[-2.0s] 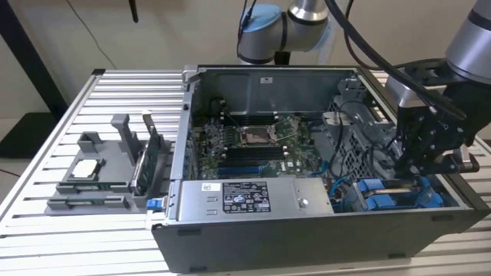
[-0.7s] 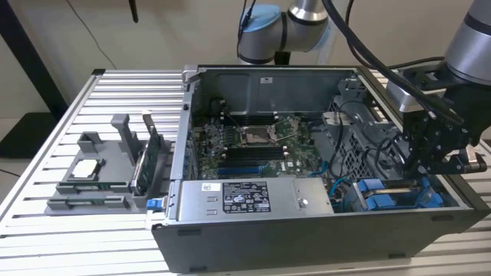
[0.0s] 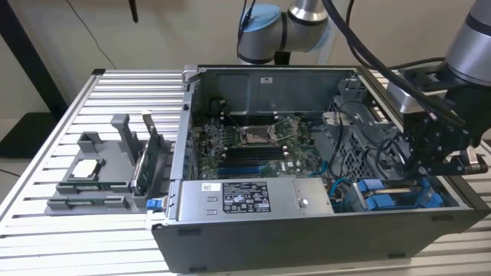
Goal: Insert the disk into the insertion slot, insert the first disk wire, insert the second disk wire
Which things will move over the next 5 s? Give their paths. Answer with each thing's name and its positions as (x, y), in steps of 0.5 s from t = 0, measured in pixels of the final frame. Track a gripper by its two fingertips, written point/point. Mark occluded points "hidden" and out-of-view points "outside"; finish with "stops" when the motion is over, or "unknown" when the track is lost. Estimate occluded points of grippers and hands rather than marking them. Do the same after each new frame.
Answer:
gripper: (410, 170)/(414, 175) (411, 173)/(415, 178) (408, 173)/(412, 178) (407, 173)/(410, 178) (407, 173)/(410, 178) (406, 173)/(409, 178) (405, 174)/(409, 179) (404, 176)/(407, 181) (403, 173)/(409, 182) (411, 163)/(417, 172) (415, 157)/(422, 166)

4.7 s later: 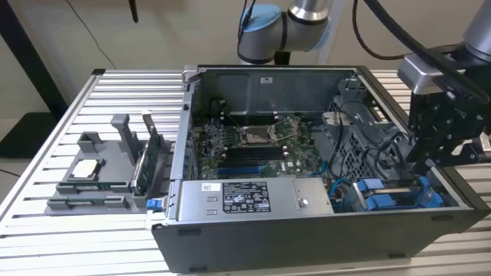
gripper: (413, 161)/(419, 169) (417, 156)/(423, 164) (417, 154)/(424, 163) (415, 151)/(422, 160) (413, 148)/(419, 157) (415, 148)/(421, 157) (415, 147)/(421, 156) (415, 143)/(421, 152) (417, 138)/(423, 146) (415, 134)/(421, 142) (413, 129)/(419, 137)

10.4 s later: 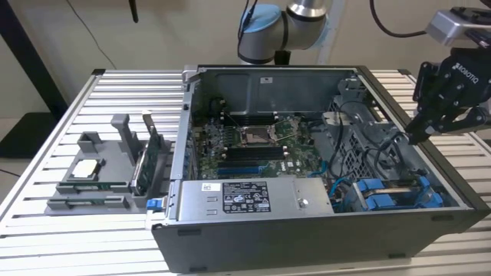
gripper: (410, 132)/(416, 140) (411, 134)/(416, 139) (413, 135)/(415, 139) (413, 136)/(415, 139) (411, 135)/(413, 138) (405, 134)/(407, 137) (402, 134)/(404, 137) (402, 138)/(404, 141) (403, 143)/(405, 146) (403, 148)/(406, 151) (404, 152)/(406, 155)

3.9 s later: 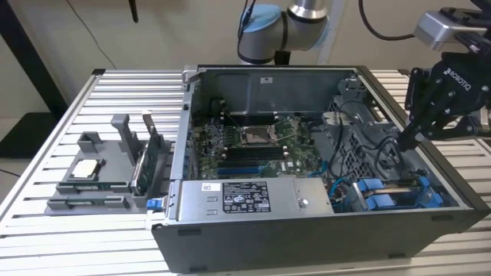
gripper: (403, 142)/(405, 145) (403, 147)/(405, 150) (404, 151)/(406, 154) (405, 154)/(407, 157) (405, 154)/(407, 157) (404, 154)/(406, 158) (402, 156)/(404, 159) (399, 158)/(401, 161) (397, 159)/(399, 163) stops

